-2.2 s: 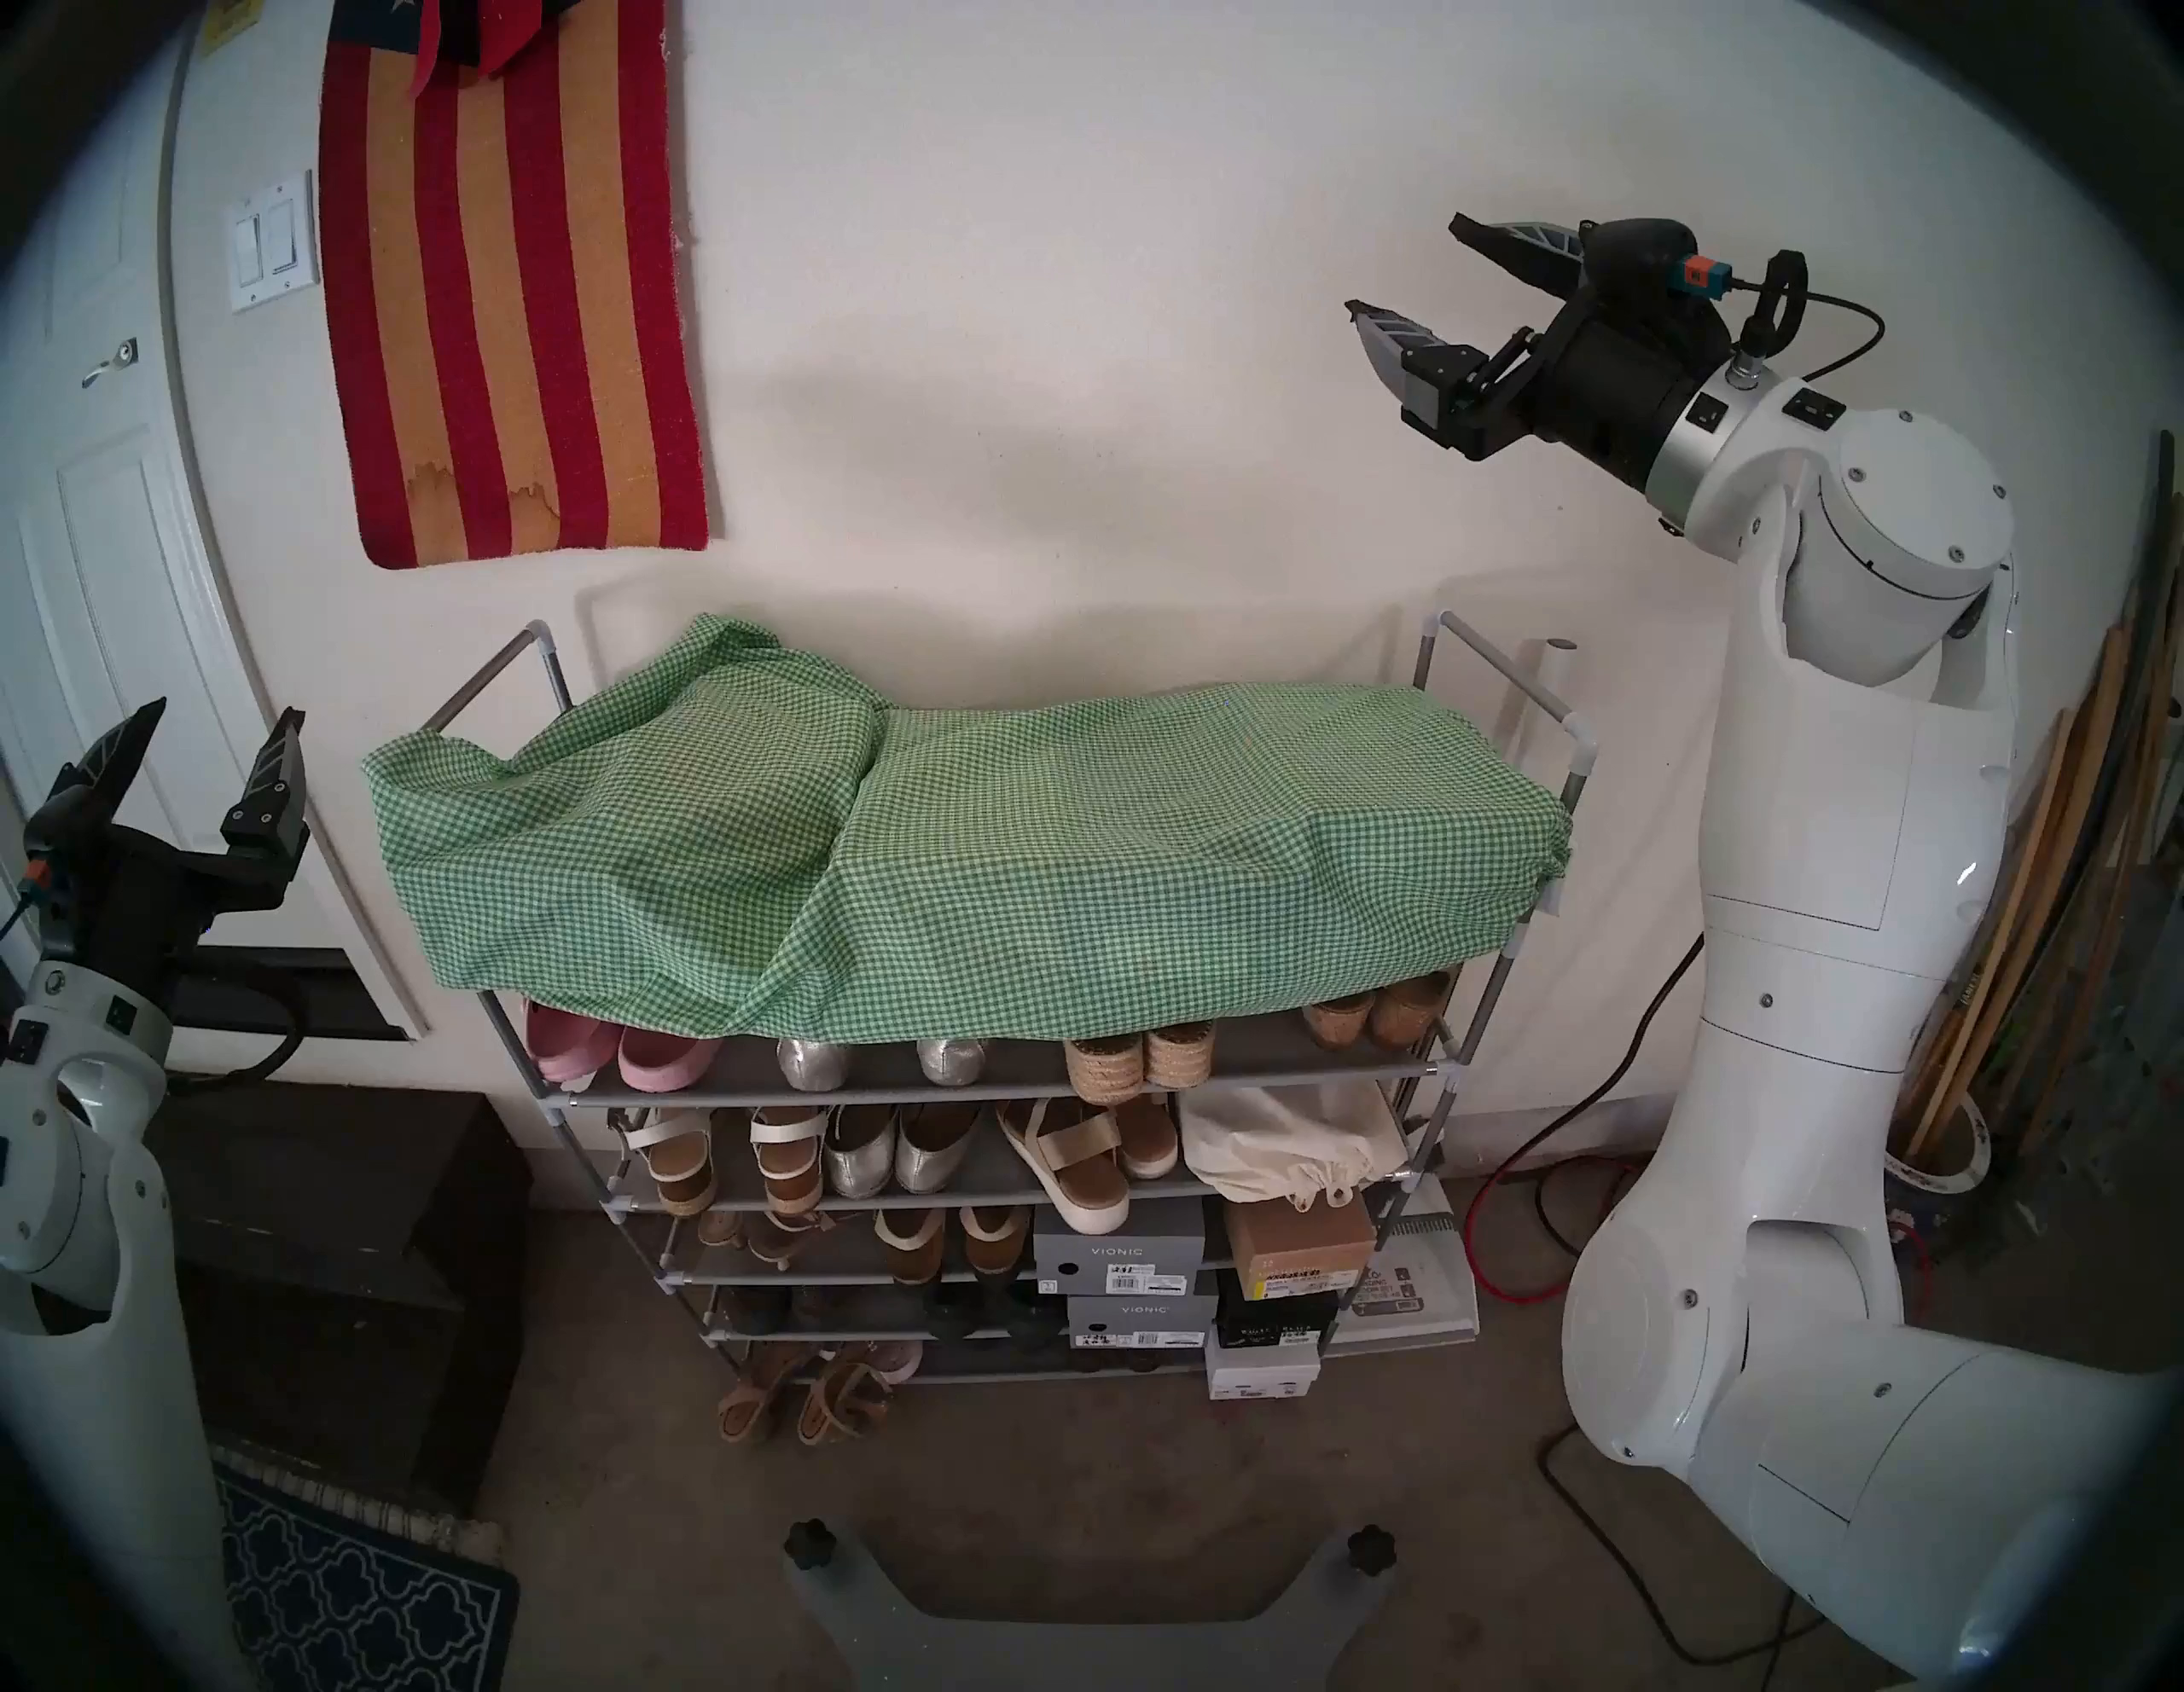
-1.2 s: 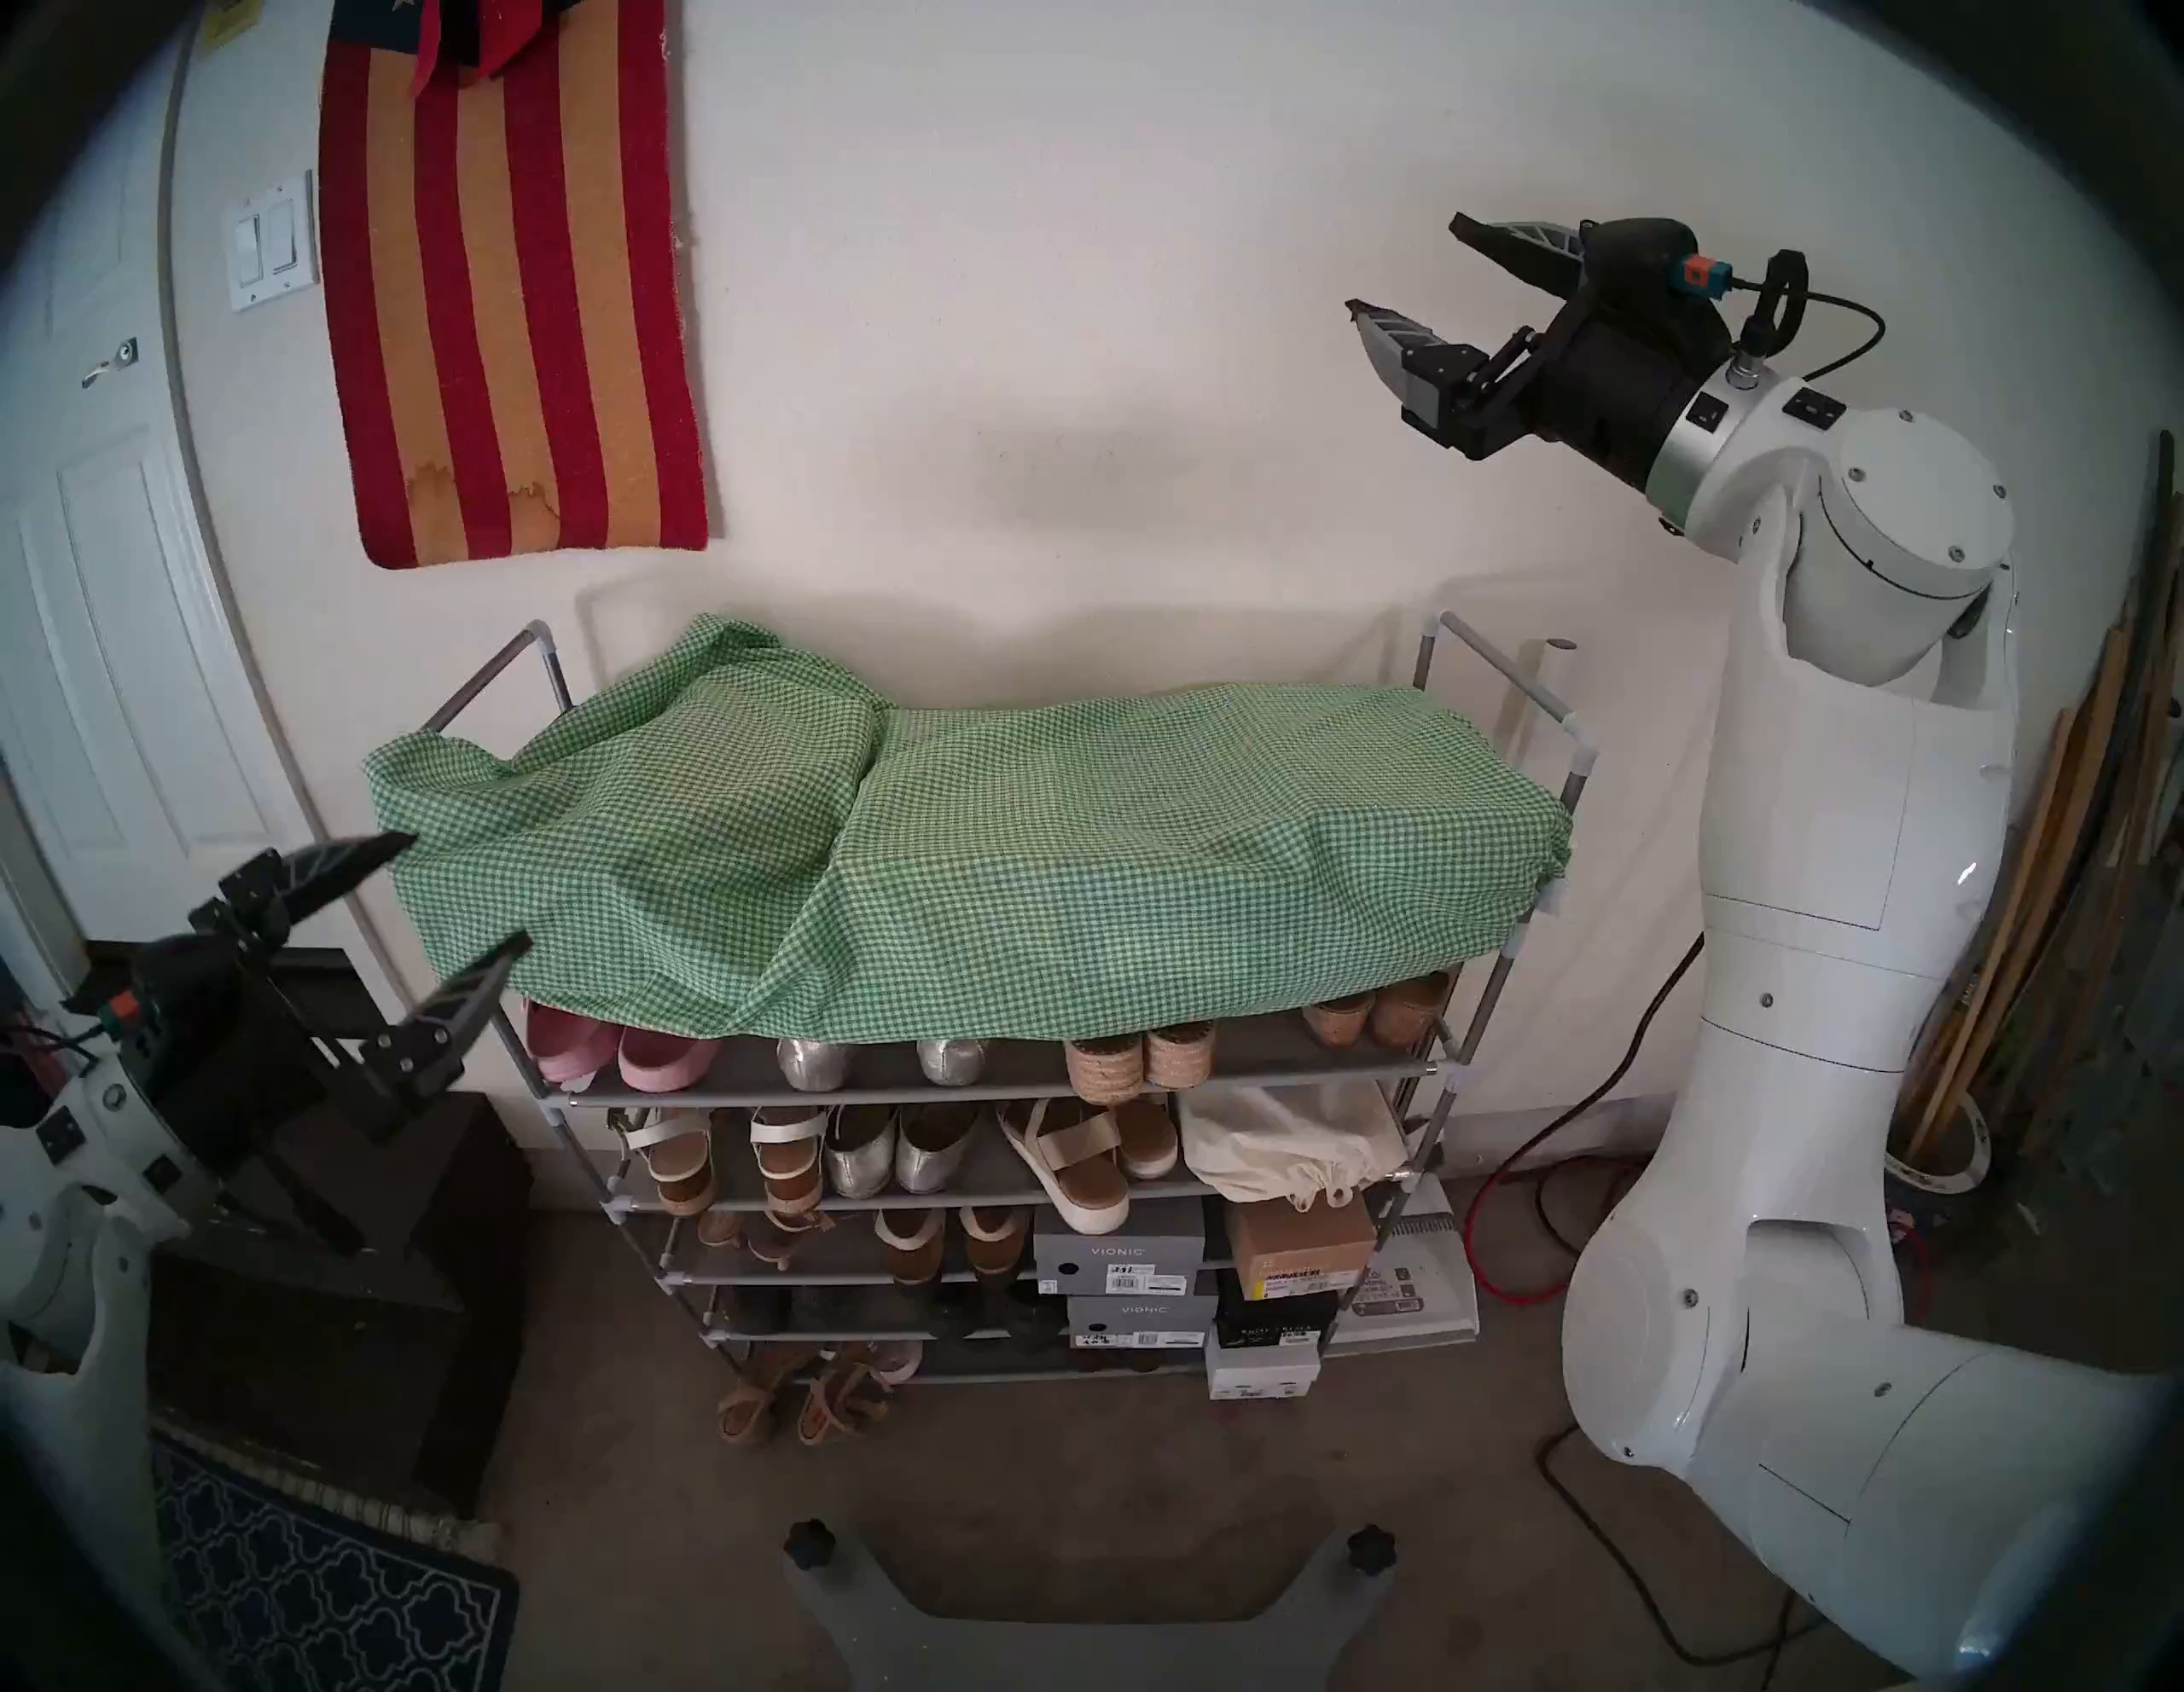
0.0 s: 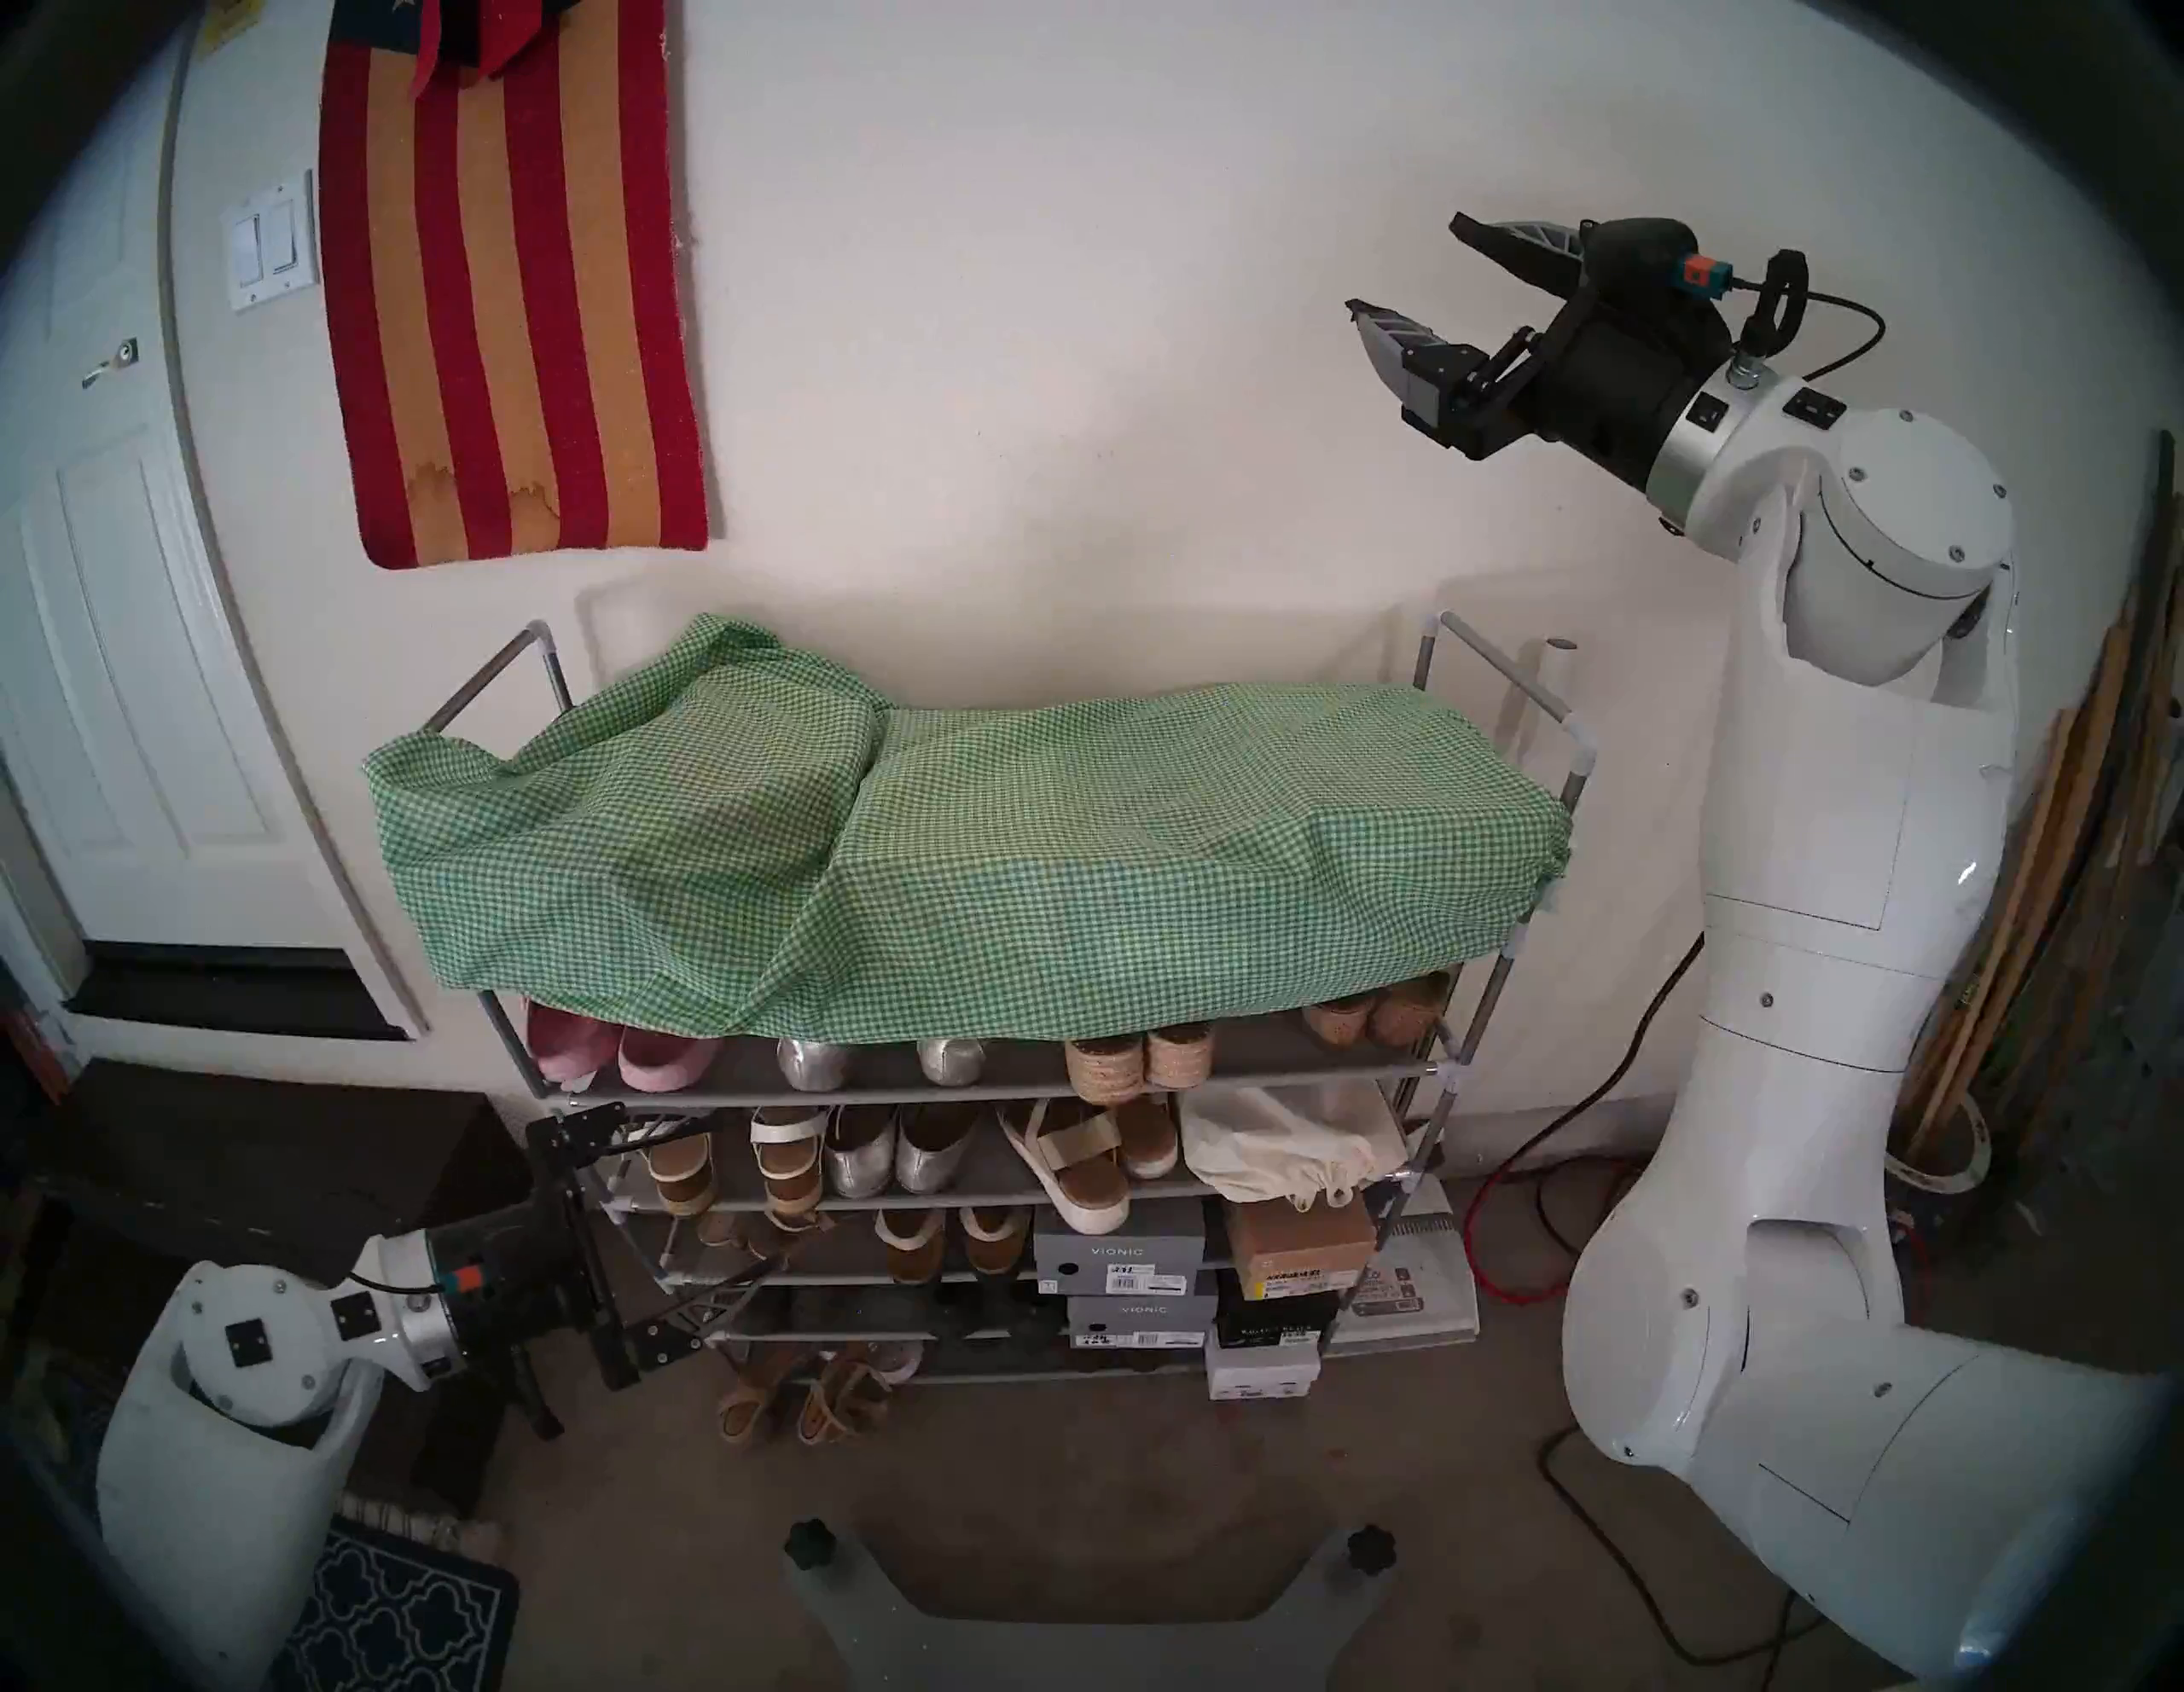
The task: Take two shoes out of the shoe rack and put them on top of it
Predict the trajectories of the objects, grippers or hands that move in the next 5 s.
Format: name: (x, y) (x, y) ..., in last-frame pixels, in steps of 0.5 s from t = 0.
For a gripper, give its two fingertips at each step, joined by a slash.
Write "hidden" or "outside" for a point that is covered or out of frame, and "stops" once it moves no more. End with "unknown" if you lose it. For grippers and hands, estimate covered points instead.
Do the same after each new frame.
robot's left gripper: (734, 1123)/(779, 1247) (754, 1097)/(800, 1207) (743, 1028)/(792, 1129) (746, 1013)/(796, 1115) (747, 1089)/(789, 1200) (774, 1106)/(815, 1210) (757, 1085)/(802, 1188) (778, 1134)/(818, 1239) (782, 1110)/(821, 1206) (790, 1097)/(829, 1190) (803, 1047)/(842, 1140)

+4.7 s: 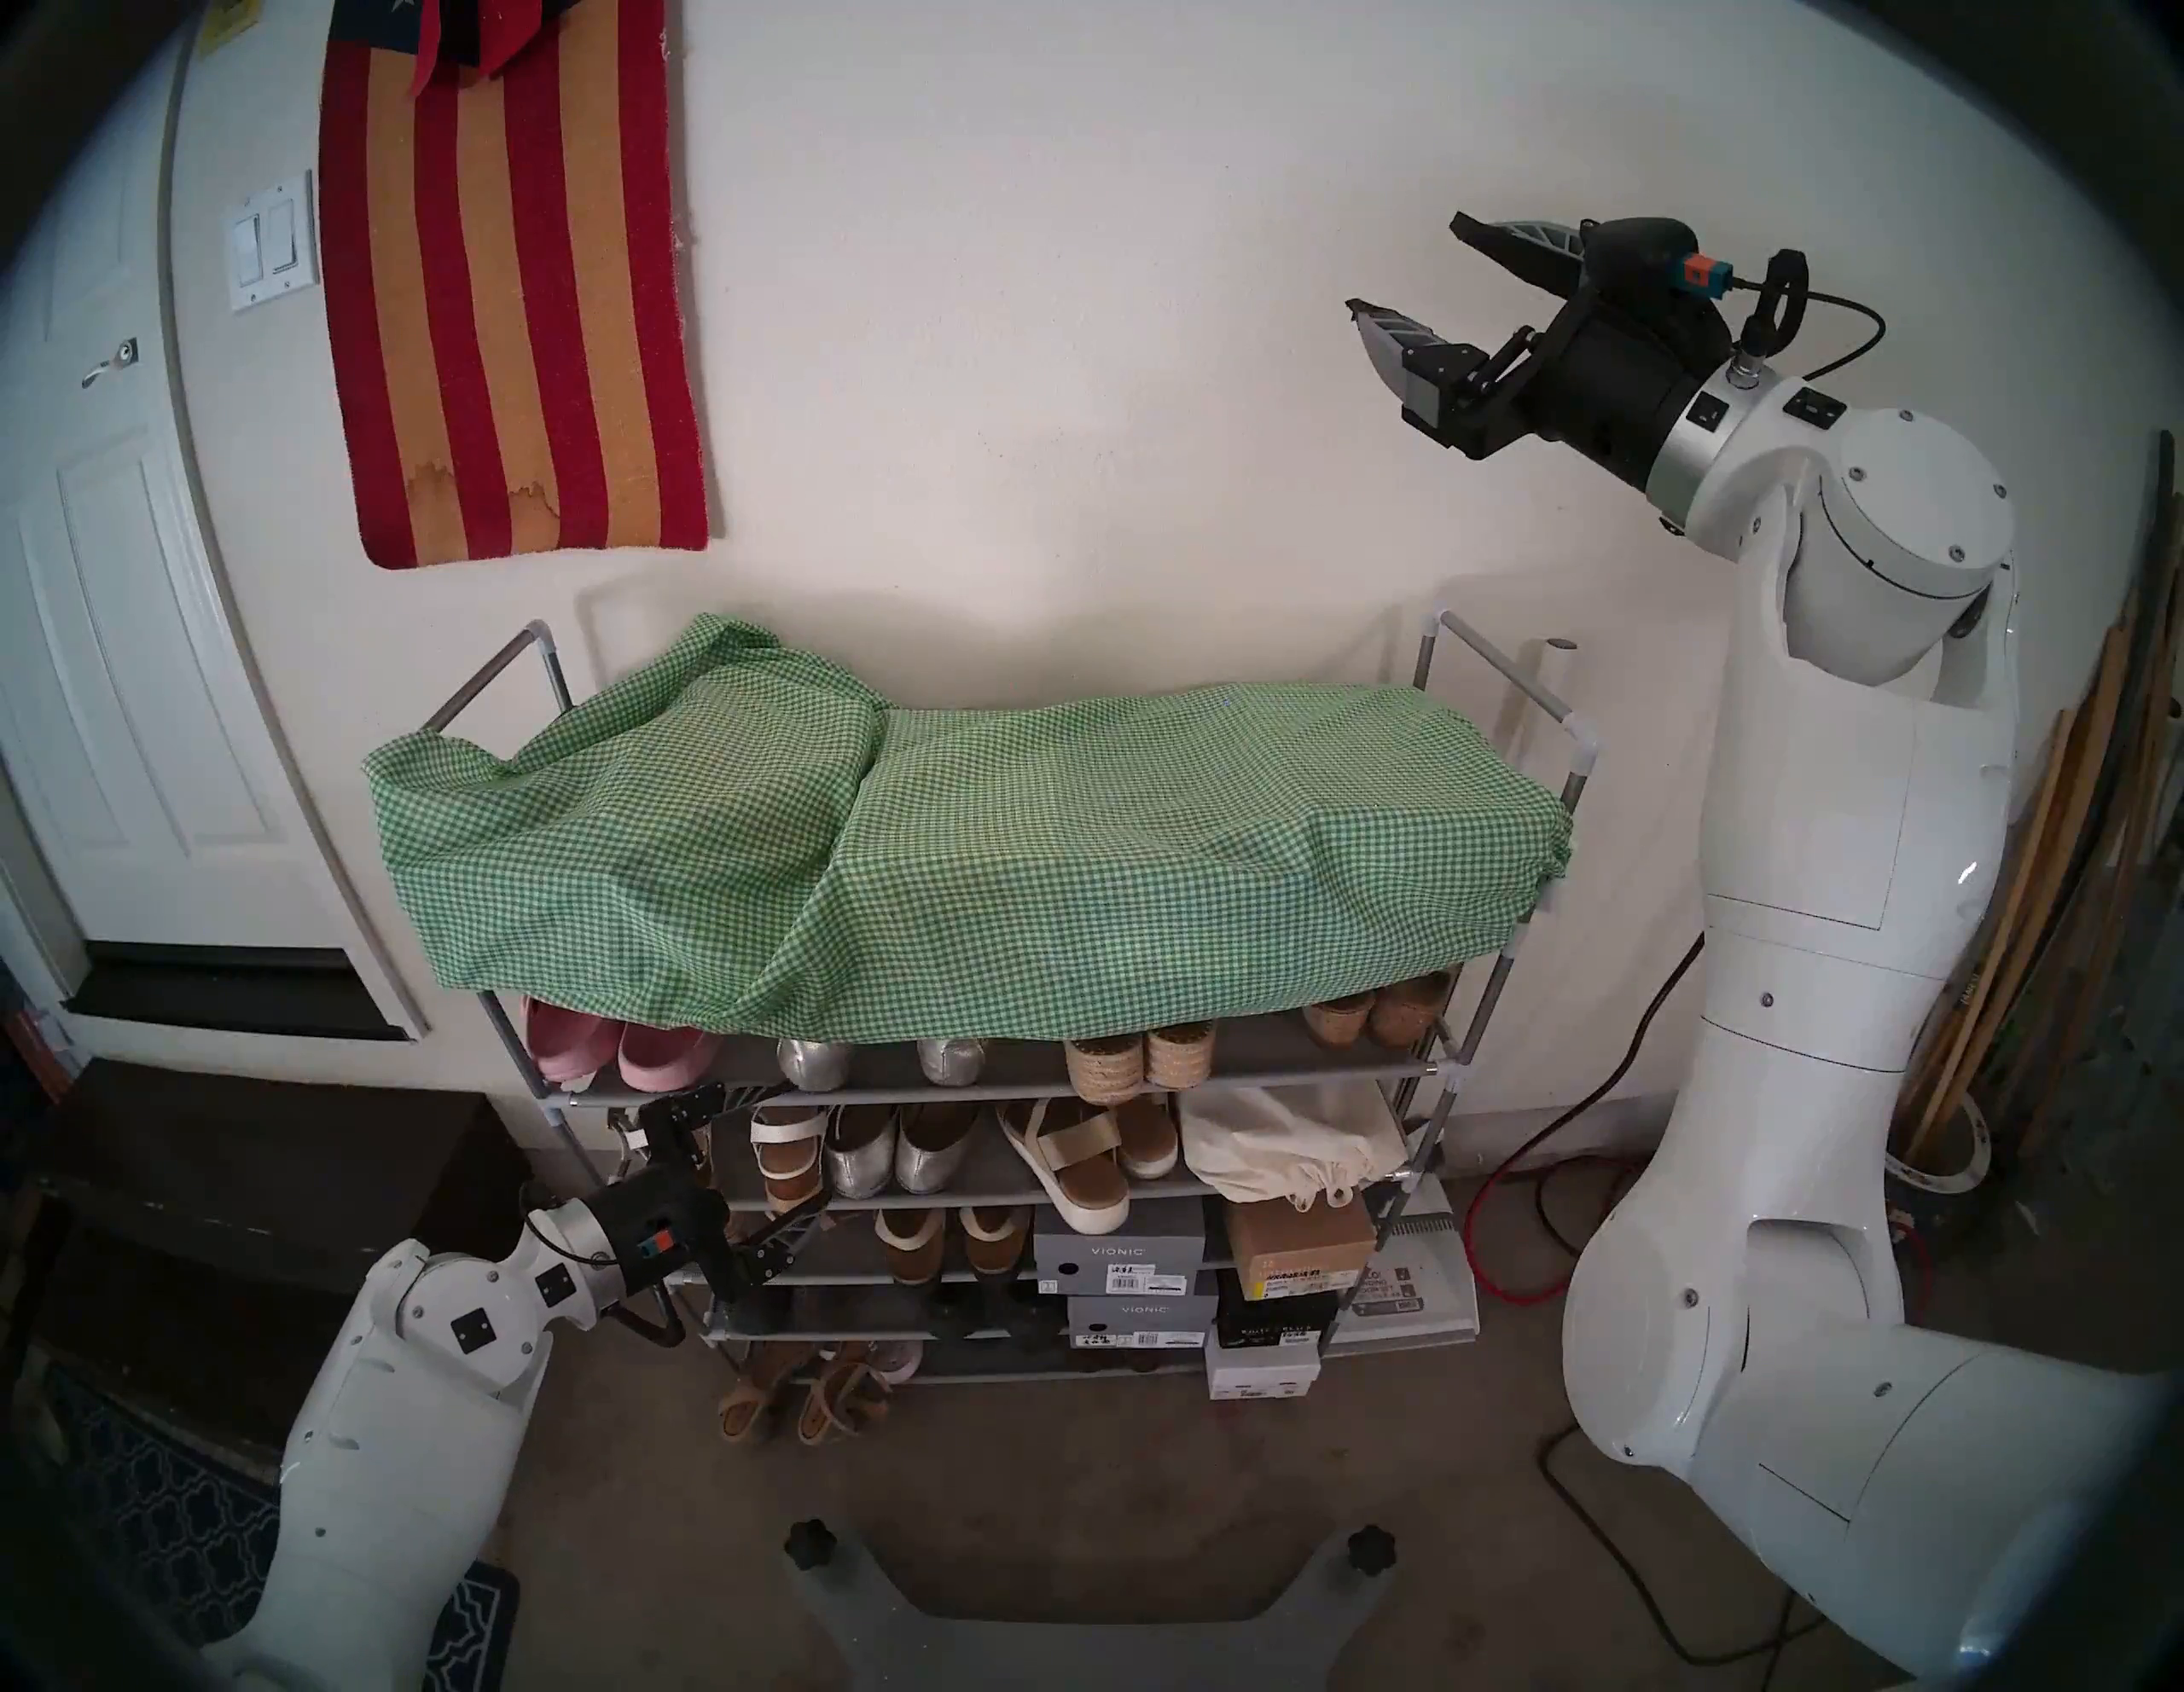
silver flat shoe: (816, 1020) (816, 1020) (816, 1020) (816, 1020) (813, 1018) (814, 1010) (818, 994) (828, 988) (842, 996) (858, 1011) (874, 1027)
robot's left gripper: (792, 1085)/(831, 1178) (818, 1044)/(853, 1136) (823, 1034)/(852, 1122) (834, 981)/(863, 1069) (798, 986)/(825, 1072) (815, 984)/(833, 1069) (839, 983)/(839, 1067) (835, 1040)/(830, 1066) (864, 1041)/(859, 1068) (891, 1052)/(888, 1076) (896, 1061)/(894, 1085)

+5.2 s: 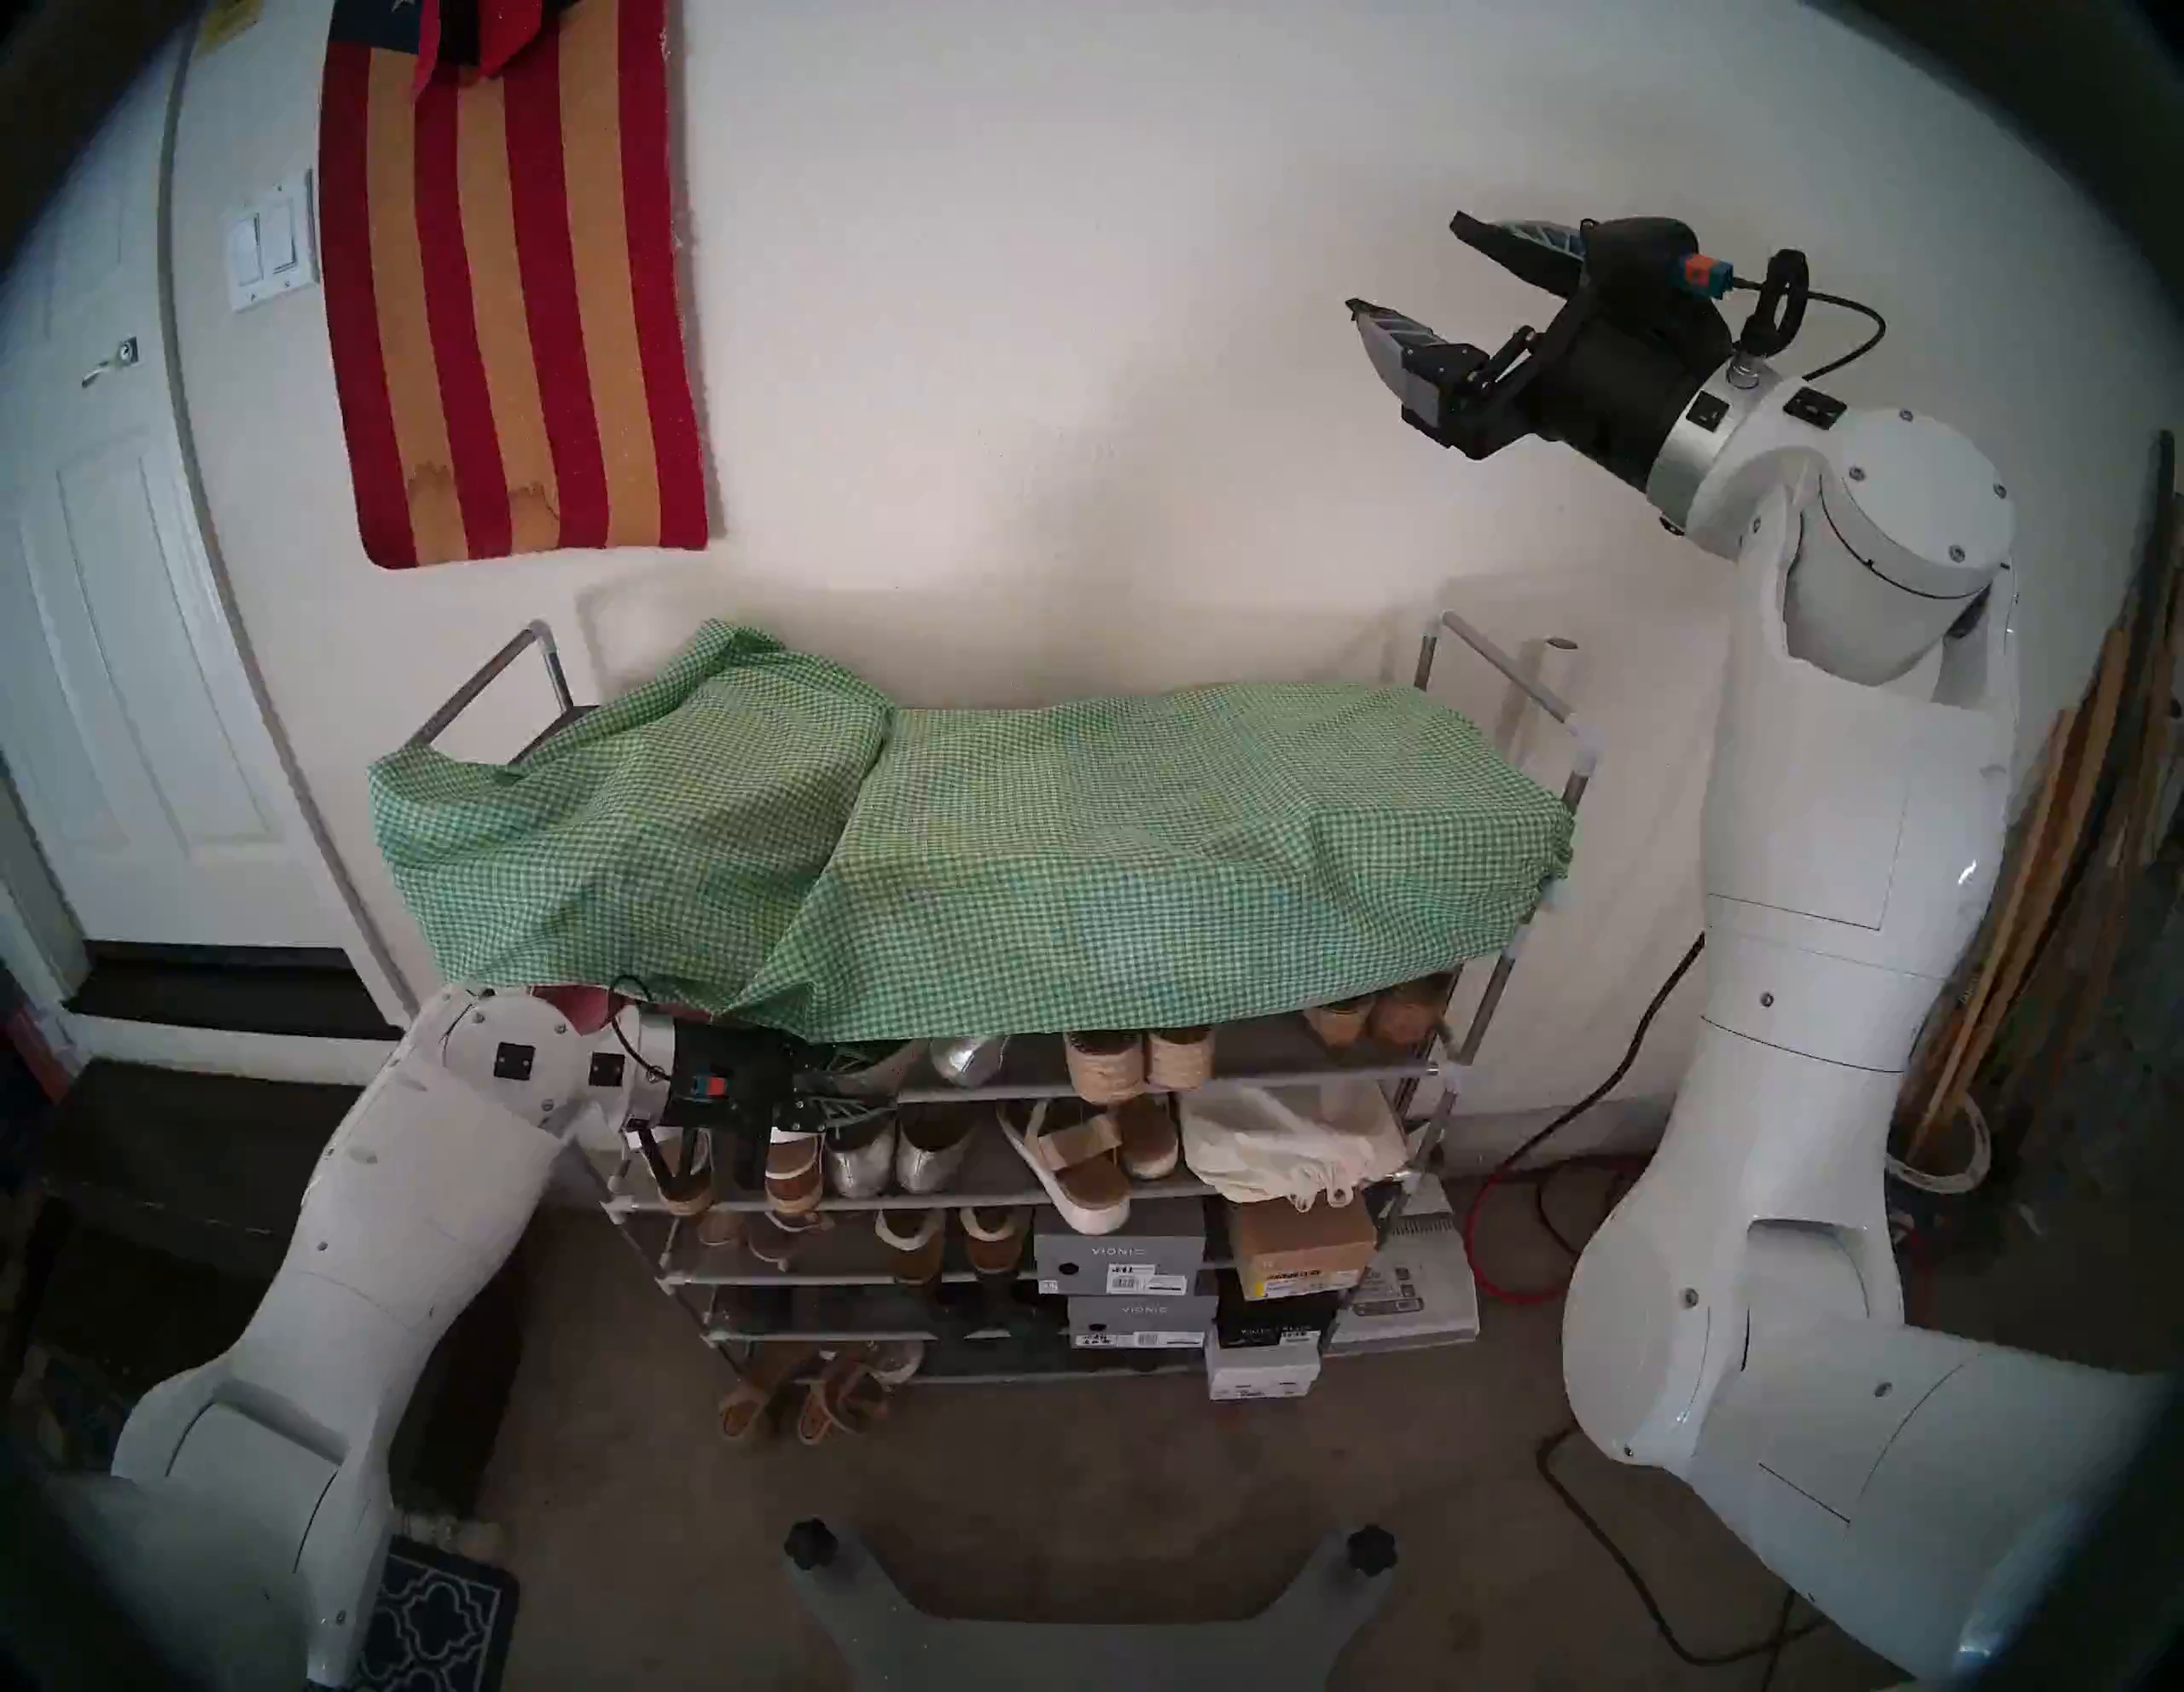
silver flat shoe: (880, 1034) (904, 1047) (904, 1054) (904, 1054) (904, 1057) (973, 1225) (987, 1304) (991, 1242) (935, 1070) (792, 791) (698, 663)
robot's left gripper: (894, 1075)/(890, 1101) (884, 1103)/(879, 1129) (877, 1112)/(873, 1139) (875, 1113)/(871, 1140) (875, 1114)/(871, 1140) (883, 1321)/(872, 1343) (869, 1390)/(856, 1412) (876, 1385)/(863, 1408) (795, 1168)/(785, 1193) (698, 892)/(696, 918) (638, 776)/(639, 800)

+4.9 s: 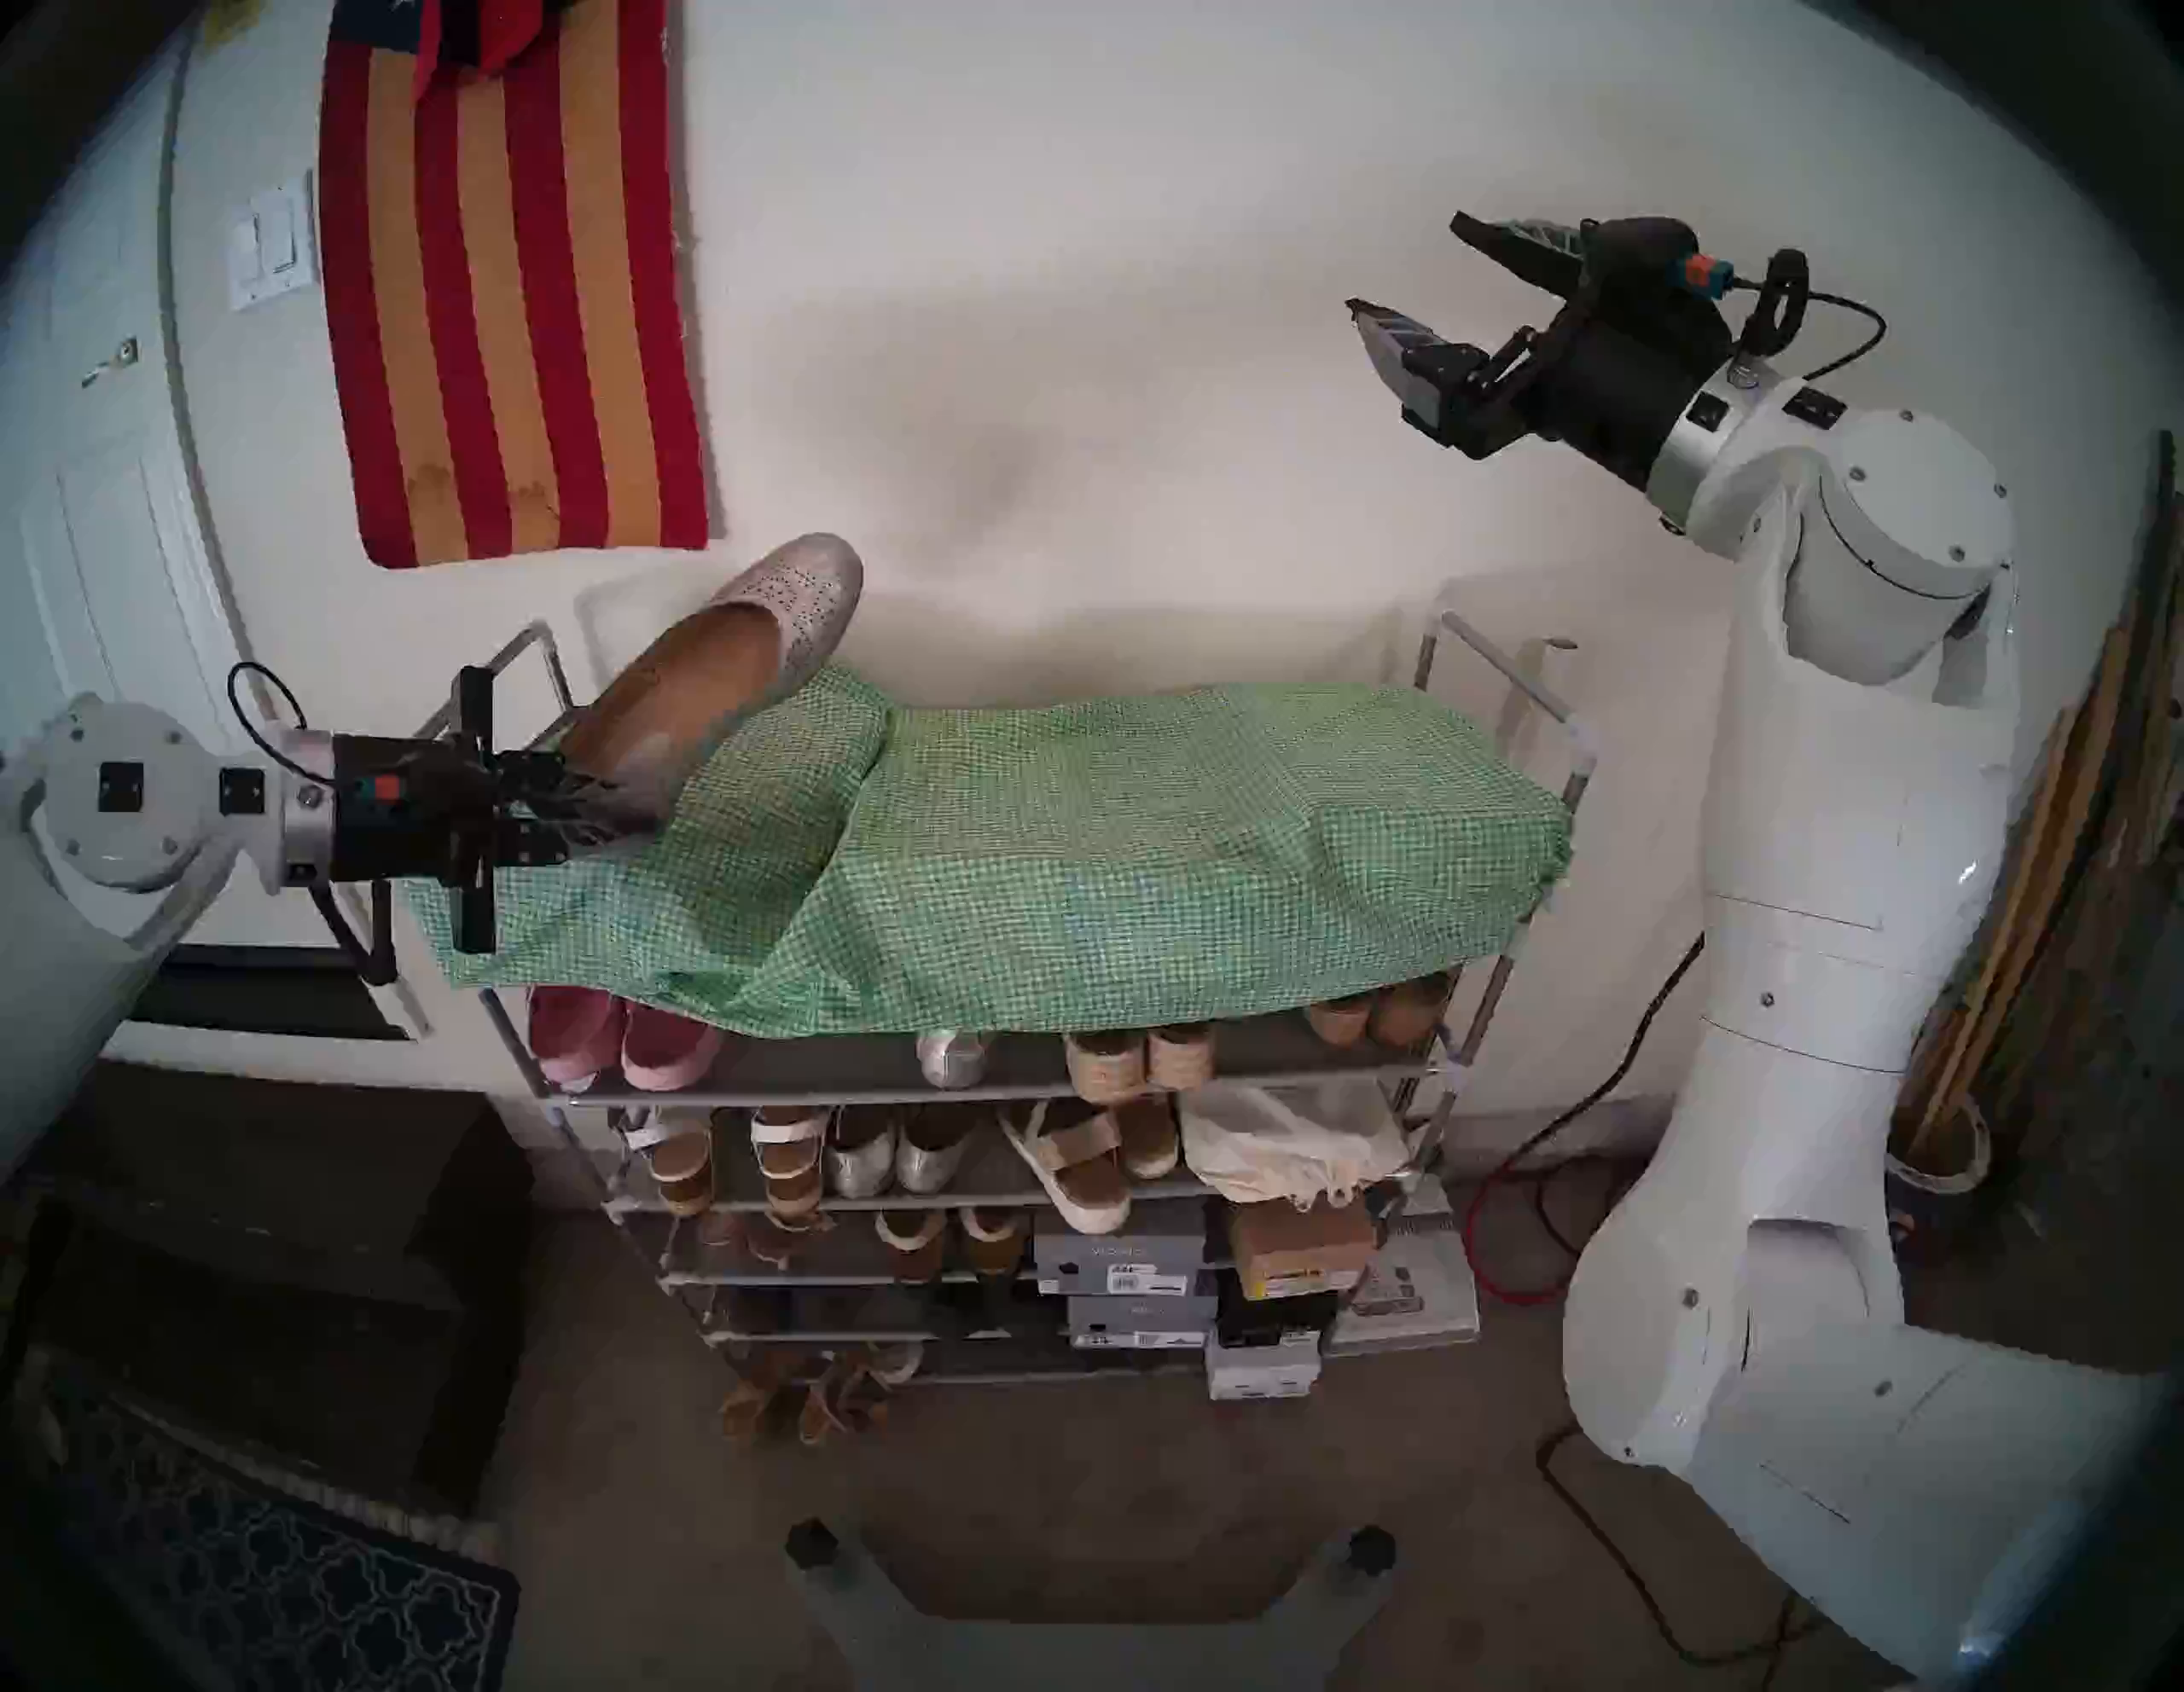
silver flat shoe: (710, 682) (663, 602) (671, 589) (700, 622) (734, 670) (776, 725) (804, 760) stops
robot's left gripper: (649, 796)/(650, 820) (607, 706)/(610, 729) (619, 685)/(622, 708) (667, 734)/(670, 756) (698, 745)/(703, 766) (738, 670)/(770, 780) (699, 605)/(716, 723) (661, 646)/(627, 777) (542, 614)/(478, 759) (426, 539)/(386, 686) (572, 674)/(546, 805)

